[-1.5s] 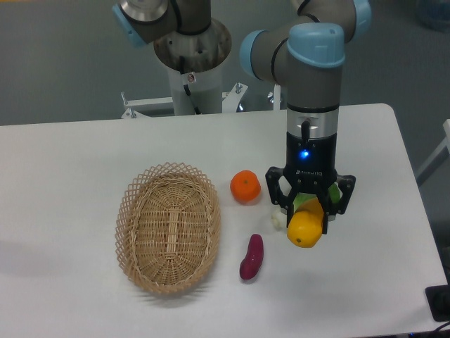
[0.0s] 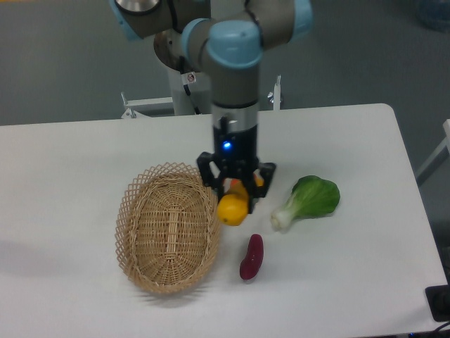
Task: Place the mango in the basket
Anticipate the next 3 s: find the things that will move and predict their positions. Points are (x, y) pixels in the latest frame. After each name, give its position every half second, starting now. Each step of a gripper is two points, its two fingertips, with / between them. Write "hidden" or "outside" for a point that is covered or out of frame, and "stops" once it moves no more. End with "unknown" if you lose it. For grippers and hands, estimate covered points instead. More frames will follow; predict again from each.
yellow mango: (234, 204) (181, 223) (177, 227) (173, 230) (169, 234) stops
gripper: (249, 210)/(226, 205) (194, 227)/(174, 222) (178, 238)/(160, 232) (176, 239)/(155, 231) (182, 240)/(148, 228) (215, 239)/(177, 231) (283, 212)/(240, 201)

